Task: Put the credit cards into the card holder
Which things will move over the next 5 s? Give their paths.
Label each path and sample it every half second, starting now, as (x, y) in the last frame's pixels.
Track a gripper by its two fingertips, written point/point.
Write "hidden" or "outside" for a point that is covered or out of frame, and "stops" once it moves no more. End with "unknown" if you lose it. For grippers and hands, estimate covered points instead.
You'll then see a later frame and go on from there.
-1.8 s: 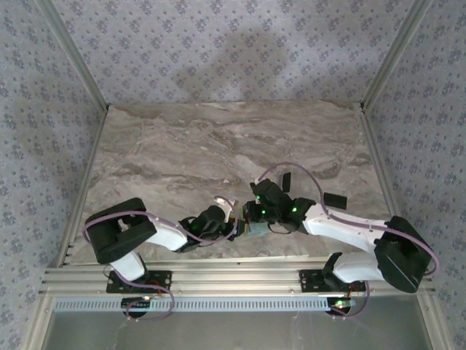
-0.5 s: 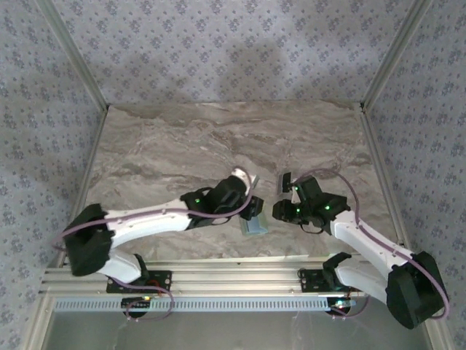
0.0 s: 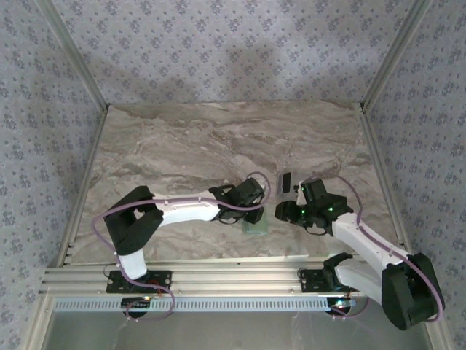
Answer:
robot's left gripper: (253, 210)/(259, 213) (242, 215)/(247, 217) (238, 216)/(244, 217) (228, 216)/(237, 218) (212, 219)/(224, 220) (199, 218)/(213, 218) (221, 215)/(237, 219) (240, 215)/(255, 221) stops
robot's right gripper: (276, 213)/(287, 217) (262, 220)/(276, 222) (251, 221)/(260, 223) (255, 217)/(256, 217) (284, 210)/(286, 209) (248, 222)/(262, 216) (268, 205)/(282, 203) (276, 210)/(284, 210) (276, 209)/(280, 209) (276, 211)/(281, 211) (276, 211)/(277, 211)

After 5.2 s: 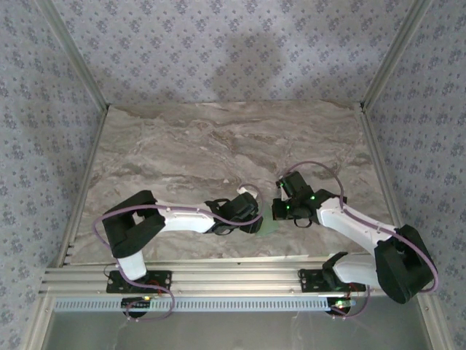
robot's left gripper: (241, 214)/(257, 220) (241, 214)/(257, 220) (242, 214)/(257, 220) (242, 214)/(257, 220) (241, 214)/(257, 220) (241, 214)/(257, 220) (241, 214)/(256, 219) (240, 214)/(256, 220) (240, 214)/(256, 220) (231, 203)/(246, 207) (199, 169)/(221, 171)
robot's right gripper: (275, 212)/(275, 212) (269, 214)/(269, 214) (265, 214)/(265, 214) (264, 214)/(265, 214) (265, 214)/(265, 214) (265, 215)/(266, 215) (265, 216)/(266, 216) (266, 217)/(267, 217) (266, 215)/(266, 215) (257, 201)/(273, 202) (260, 185)/(287, 186)

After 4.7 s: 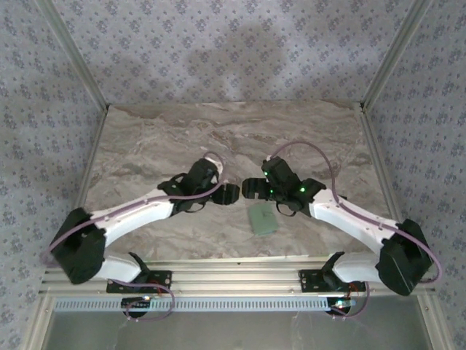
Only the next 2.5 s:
robot's left gripper: (220, 188)/(236, 191) (165, 158)/(193, 156) (128, 176)/(155, 171) (131, 169)/(157, 167) (124, 171)/(150, 166) (126, 171)/(151, 166)
robot's right gripper: (247, 187)/(271, 188) (282, 171)/(310, 175) (315, 178)/(342, 183) (317, 168)/(342, 172) (314, 167)/(339, 170) (314, 167)/(339, 169)

